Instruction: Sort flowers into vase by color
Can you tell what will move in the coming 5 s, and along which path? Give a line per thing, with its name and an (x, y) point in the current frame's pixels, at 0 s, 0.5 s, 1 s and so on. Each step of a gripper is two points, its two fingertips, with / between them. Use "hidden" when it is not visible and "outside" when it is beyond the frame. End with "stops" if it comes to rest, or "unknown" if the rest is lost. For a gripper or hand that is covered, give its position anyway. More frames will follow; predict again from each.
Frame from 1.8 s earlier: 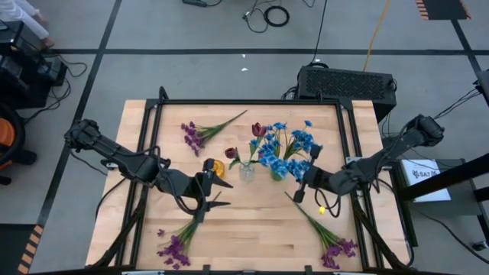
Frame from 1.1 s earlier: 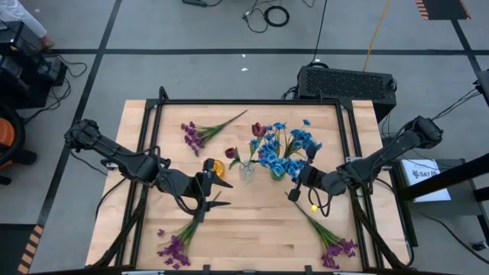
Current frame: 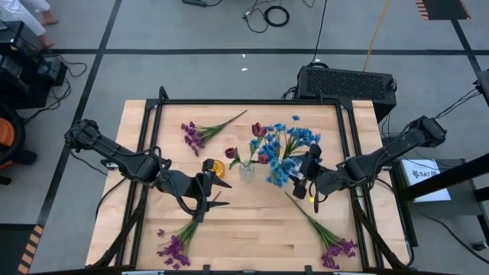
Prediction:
blue flower bunch: (296, 144) (301, 148) (306, 152) (312, 155) (320, 154) (326, 156) (329, 158) stops
blue flower bunch: (276, 156) (277, 158) (277, 159) (279, 161) (287, 162) stops
green glass vase: (277, 173) (279, 172) (280, 172) (282, 172) (288, 171) stops
robot's right gripper: (282, 171)/(288, 158) (292, 176)/(297, 159) (295, 184)/(297, 166) (305, 180)/(308, 162) (308, 177)/(311, 159) (305, 178)/(310, 162) (301, 182)/(303, 163) (324, 168)/(326, 160) (326, 163)/(327, 158) (324, 163)/(325, 157) (323, 158)/(325, 153)

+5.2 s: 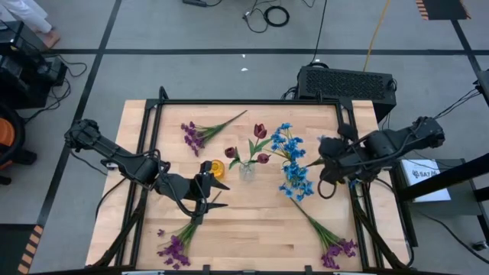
blue flower bunch: (327, 160) (327, 160) (325, 159) (316, 155) (307, 148) (309, 152) (311, 157) (312, 158) (314, 160) stops
robot's right gripper: (322, 154)/(324, 149) (322, 153)/(323, 152) (321, 153)/(323, 147) (312, 154)/(312, 154) (296, 156)/(296, 156) (302, 167)/(302, 167) (296, 170)/(296, 169) (300, 170)/(302, 162) (314, 169)/(318, 154) (329, 178)/(333, 162) (334, 184)/(337, 172)

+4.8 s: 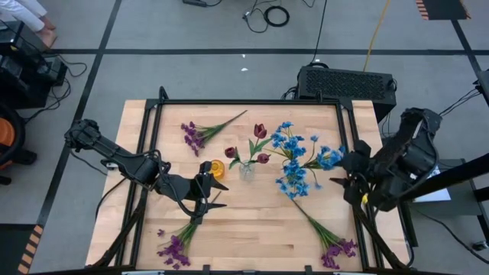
blue flower bunch: (316, 162) (317, 161) (317, 161) (316, 160) (314, 159) (309, 162) (306, 161) (304, 155) (302, 160) (300, 165) (299, 165)
blue flower bunch: (289, 160) (289, 160) (289, 160) (290, 161) (289, 161) (282, 156) (278, 153) (277, 153) (274, 153) (271, 153) (270, 153)
green glass vase: (290, 170) (290, 170) (290, 170) (290, 170) (289, 170) (288, 169) (286, 169) (284, 169) (281, 170) (277, 170) (275, 170)
robot's right gripper: (330, 178)/(333, 165) (337, 191)/(338, 184) (315, 188)/(315, 188) (305, 177)/(305, 177) (303, 172)/(303, 172) (294, 173)/(294, 173) (296, 175)/(296, 175) (297, 162)/(297, 162) (290, 165)/(290, 165) (283, 169)/(283, 169) (278, 171)/(278, 171)

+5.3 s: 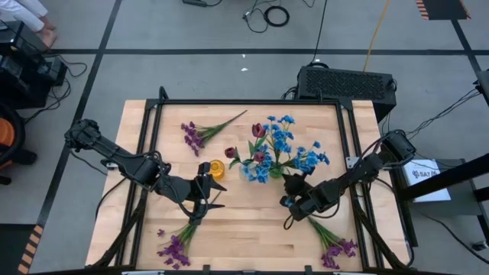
robot's left gripper: (227, 190)/(224, 206) (227, 190)/(225, 206) (227, 190)/(225, 206) (227, 190)/(224, 206) (227, 190)/(225, 206) (227, 190)/(225, 206) (227, 183)/(226, 199) (216, 193)/(216, 208) (193, 217)/(193, 231) (197, 214)/(200, 226) (198, 211)/(203, 222)
robot's right gripper: (282, 174)/(282, 174) (285, 165)/(285, 165) (280, 165)/(280, 165) (287, 172)/(287, 172) (294, 182)/(294, 182) (305, 191)/(305, 191) (308, 185)/(308, 185) (308, 192)/(308, 192) (307, 197)/(307, 197) (298, 204)/(298, 204) (297, 204)/(297, 204)

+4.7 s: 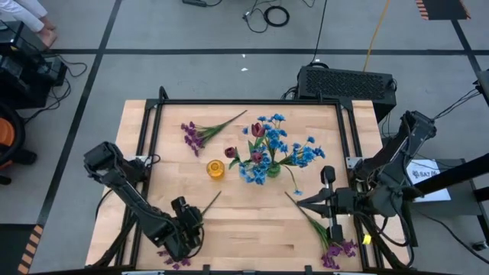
purple flower bunch: (183, 239) (179, 236) (176, 234) (173, 233) (168, 236) (165, 232) (171, 228) (172, 228) (172, 227) (173, 227) (180, 229)
robot's left gripper: (198, 212)/(202, 224) (197, 210)/(202, 221) (198, 217)/(199, 220) (196, 224)/(196, 225) (196, 229)/(196, 229) (193, 227)/(193, 227) (200, 223)/(200, 224) (201, 223)/(201, 223) (201, 223)/(201, 223) (201, 223)/(201, 224) (209, 213)/(207, 223)
robot's right gripper: (297, 203)/(297, 203) (296, 205)/(296, 205) (292, 214)/(292, 214) (272, 217)/(272, 217) (244, 227)/(244, 226) (228, 235)/(227, 227) (221, 227)/(220, 218) (221, 224)/(220, 216) (221, 223)/(221, 219) (221, 221)/(221, 220) (226, 221)/(226, 221)

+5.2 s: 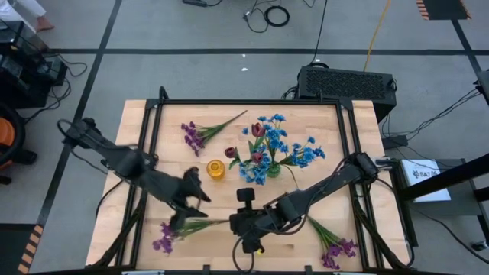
purple flower bunch: (184, 230) (217, 210) (237, 205) (228, 215) (211, 210) (199, 207) (194, 203) (187, 199) (177, 195) (172, 171) (179, 145)
robot's left gripper: (210, 203)/(207, 217) (185, 164)/(183, 180) (193, 170)/(192, 186) (212, 187)/(212, 205) (230, 195)/(228, 217) (232, 186)/(229, 214) (232, 191)/(228, 216) (231, 201)/(229, 211) (221, 201)/(221, 202) (201, 170)/(201, 172) (201, 150)/(201, 151)
robot's right gripper: (231, 219)/(231, 219) (273, 204)/(273, 204) (297, 200)/(297, 200) (271, 207)/(271, 207) (254, 206)/(254, 205) (243, 204)/(243, 204) (242, 204)/(242, 203) (240, 202)/(240, 201) (243, 205)/(243, 197) (261, 213)/(260, 199) (265, 215)/(263, 201)

